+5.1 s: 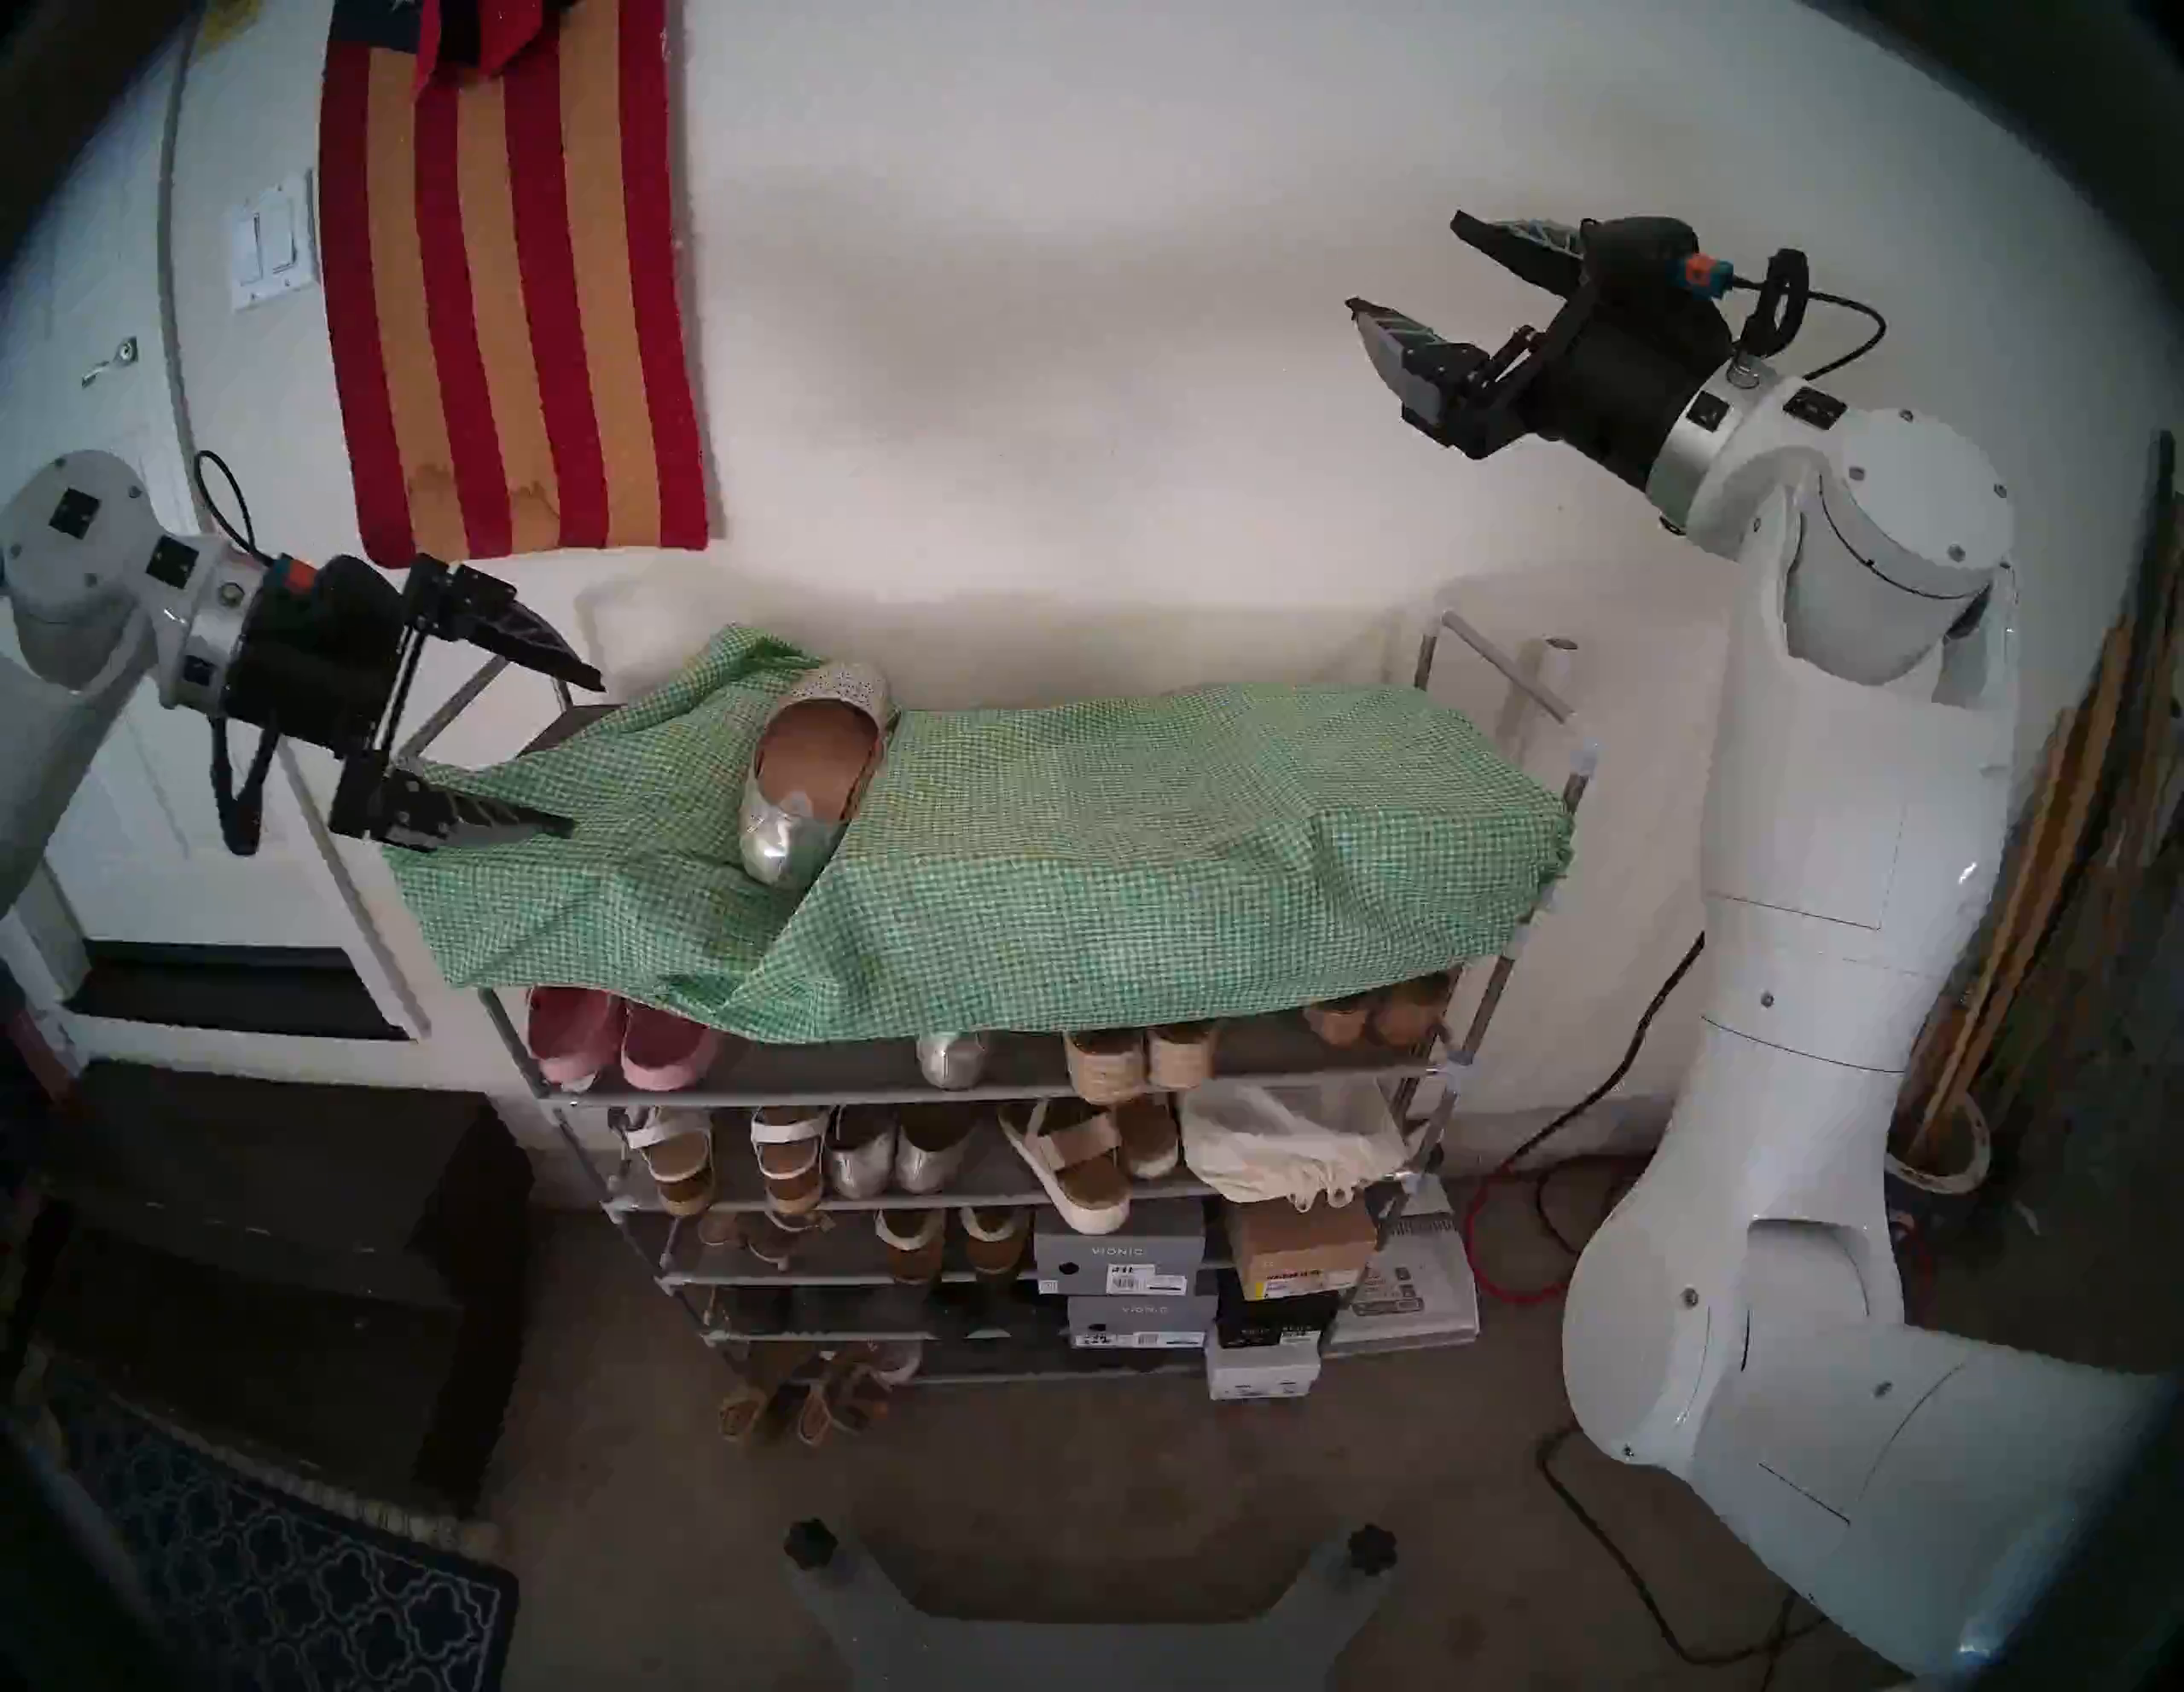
robot's left gripper: (593, 686)/(569, 816) (659, 681)/(655, 809) (669, 662)/(686, 784) (659, 719)/(696, 824) (642, 700)/(700, 798) (601, 670)/(681, 759) (531, 648)/(633, 728) (438, 652)/(564, 723) (386, 689)/(524, 755) (358, 713)/(500, 776) (350, 724)/(493, 785)
robot's right gripper: (1474, 221)/(1367, 295) (1474, 221)/(1367, 295) (1474, 221)/(1367, 295) (1474, 221)/(1367, 295) (1474, 221)/(1367, 295) (1410, 142)/(1305, 220) (1159, 170)/(1068, 273) (1013, 331)/(939, 456) (1100, 437)/(1006, 533) (1147, 555)/(1054, 651) (952, 801)/(868, 939)

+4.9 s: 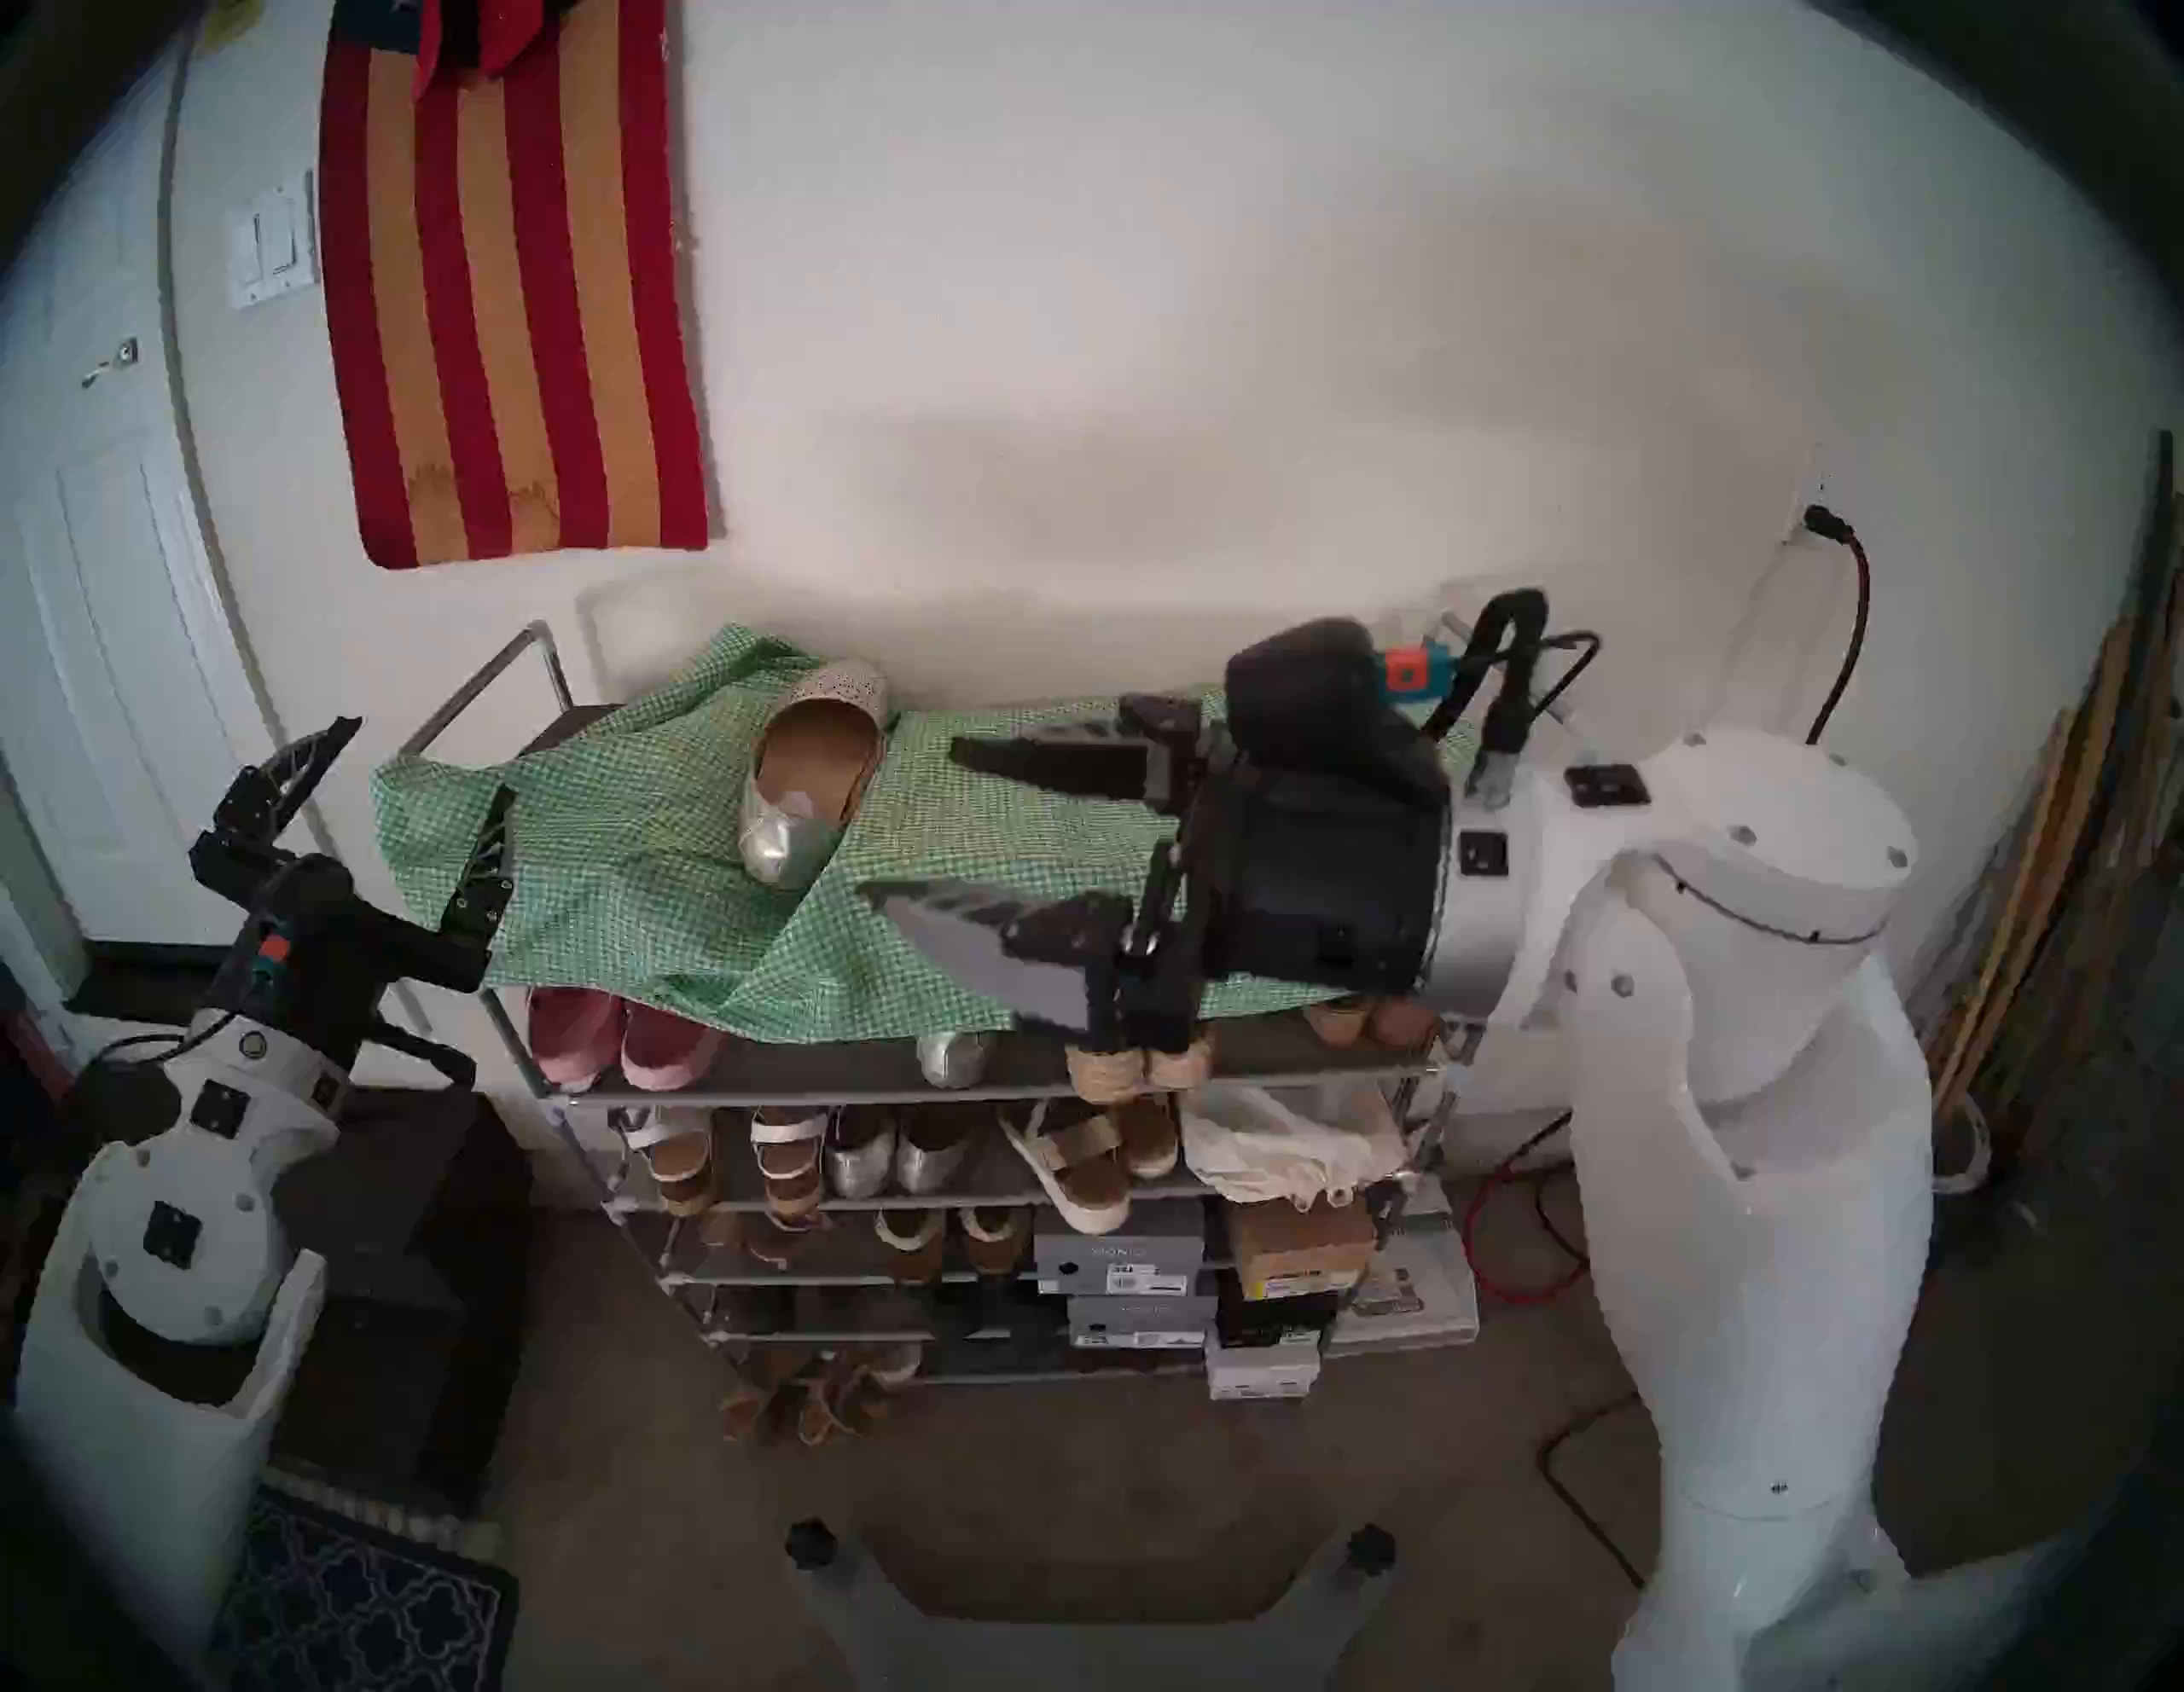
robot's right gripper: (975, 759)/(890, 889) (823, 1135)/(765, 1329) (743, 1412)/(743, 1615) (799, 1311)/(792, 1474) (807, 1267)/(801, 1407) (869, 1163)/(861, 1288) (913, 1109)/(903, 1224) (892, 1131)/(884, 1251) (947, 1143)/(937, 1254) (962, 1082)/(943, 1178) (945, 1059)/(926, 1148)

